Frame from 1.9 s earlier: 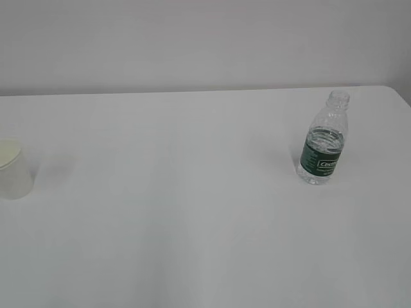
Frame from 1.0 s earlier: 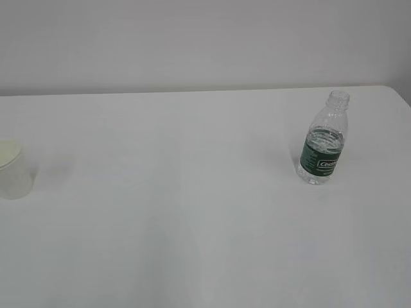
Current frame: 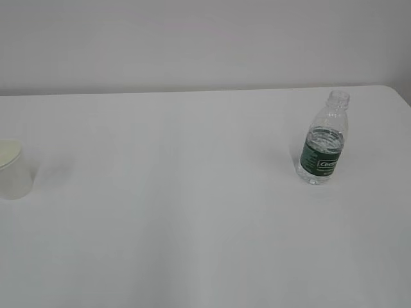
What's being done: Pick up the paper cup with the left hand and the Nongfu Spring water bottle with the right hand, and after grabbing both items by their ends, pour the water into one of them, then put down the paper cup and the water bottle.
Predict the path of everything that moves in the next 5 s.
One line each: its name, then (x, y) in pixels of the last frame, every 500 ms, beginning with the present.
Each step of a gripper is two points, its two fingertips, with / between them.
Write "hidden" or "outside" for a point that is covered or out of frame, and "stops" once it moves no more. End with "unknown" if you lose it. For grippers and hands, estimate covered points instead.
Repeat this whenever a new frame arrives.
robot's left gripper: outside outside outside outside outside outside outside outside outside outside/(2, 199) outside/(8, 221)
robot's right gripper: outside outside outside outside outside outside outside (400, 107)/outside (368, 126)/(398, 122) (347, 186)/(373, 182) (357, 180)/(390, 179)

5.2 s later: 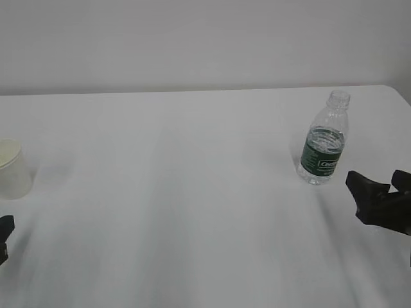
clear water bottle with green label: (324, 140) (324, 140) (324, 140) (325, 140) (325, 140) (324, 140) (324, 140) (325, 139) (323, 139) (325, 132) (331, 132)
robot's right gripper: (351, 180)/(391, 178) (325, 177)/(363, 174) (311, 166)/(347, 162) (303, 163)/(337, 160) (298, 161)/(330, 158) (297, 154)/(329, 152) (297, 152)/(327, 150) (300, 151)/(325, 149) (299, 152)/(320, 149) (301, 145)/(323, 141) (305, 147)/(327, 142)

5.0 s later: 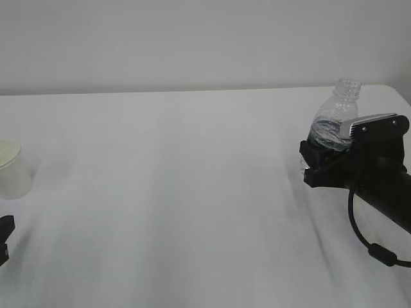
clear water bottle with green label: (331, 132) (330, 136) (330, 144) (328, 145) (329, 144) stops
robot's left gripper: outside/(8, 222) outside/(8, 221) outside/(5, 220) outside/(10, 195) outside/(21, 187) outside/(15, 176) outside/(19, 187) outside/(28, 183) outside/(26, 170) outside/(27, 168) outside/(27, 167)
robot's right gripper: (305, 147)/(327, 142) (303, 151)/(325, 143) (302, 161)/(324, 152) stops

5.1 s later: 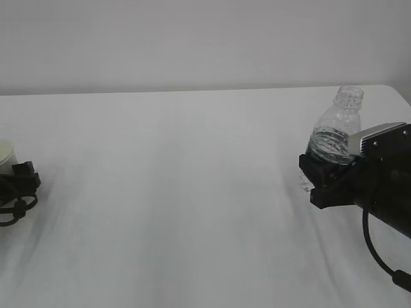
clear water bottle with green label: (331, 143) (331, 143) (331, 143) (331, 143) (332, 143) (334, 142) (336, 141) (336, 141) (342, 140) (348, 140) (353, 141)
white paper cup: (4, 168) (5, 168) (7, 167) (14, 162) (31, 148) (53, 144) (87, 156) (127, 169) (160, 177) (193, 184) (218, 193)
robot's left gripper: outside/(27, 166) outside/(29, 164) outside/(27, 165) (12, 168)/(39, 164) (32, 143)/(58, 144) (57, 145)/(79, 148) (94, 160)/(111, 167) (143, 167)/(157, 179) (201, 154)/(215, 170) (213, 182)/(223, 201) (239, 193)/(248, 214)
robot's right gripper: (303, 160)/(325, 152) (303, 160)/(325, 152) (303, 160)/(325, 152) (303, 160)/(325, 152) (303, 160)/(325, 152) (308, 158)/(331, 150) (308, 158)/(331, 150) (308, 158)/(331, 150) (312, 163)/(335, 155) (315, 165)/(339, 157) (324, 163)/(348, 154)

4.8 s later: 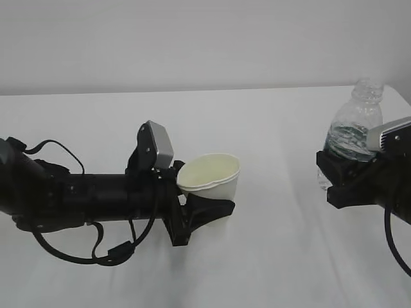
clear water bottle with green label: (351, 139) (355, 143) (359, 146) (355, 148) (349, 150) (347, 151) (345, 152) stops
white paper cup: (211, 188) (226, 198) (240, 208) (244, 211) (245, 212) (253, 218) (255, 215) (257, 219) (258, 222) (259, 225) (259, 226)
robot's left gripper: (220, 186)/(230, 206) (252, 199)/(260, 221) (252, 209)/(259, 233) (252, 209)/(260, 233) (251, 210)/(259, 234) (262, 215)/(270, 240) (262, 213)/(270, 237) (262, 216)/(270, 241) (267, 220)/(274, 246) (268, 223)/(274, 250) (268, 226)/(274, 253)
robot's right gripper: (321, 157)/(345, 149) (327, 168)/(351, 158) (332, 171)/(357, 159) (329, 171)/(352, 156) (329, 172)/(351, 154) (330, 173)/(350, 153) (330, 174)/(349, 151) (331, 171)/(348, 146) (332, 172)/(346, 145) (333, 169)/(345, 142) (334, 165)/(345, 137)

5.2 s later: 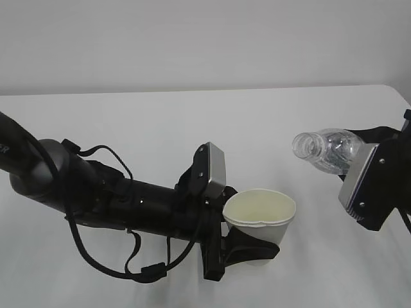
clear water bottle with green label: (345, 152) (342, 155) (340, 156) (340, 156) (339, 157) (339, 156) (338, 155) (335, 161) (336, 157) (337, 153) (337, 151)
white paper cup: (259, 225) (262, 214) (267, 215) (271, 218) (276, 221) stops
robot's left gripper: (268, 223)/(274, 249) (271, 215)/(278, 240) (274, 214)/(281, 239) (286, 227)/(292, 254) (285, 222)/(292, 248) stops
robot's right gripper: (335, 162)/(347, 135) (334, 165)/(345, 137) (335, 165)/(344, 137) (335, 161)/(343, 133) (336, 160)/(343, 132) (337, 157)/(343, 129) (338, 156)/(344, 128) (335, 162)/(339, 135) (339, 154)/(344, 127) (339, 150)/(344, 123) (338, 148)/(343, 121)

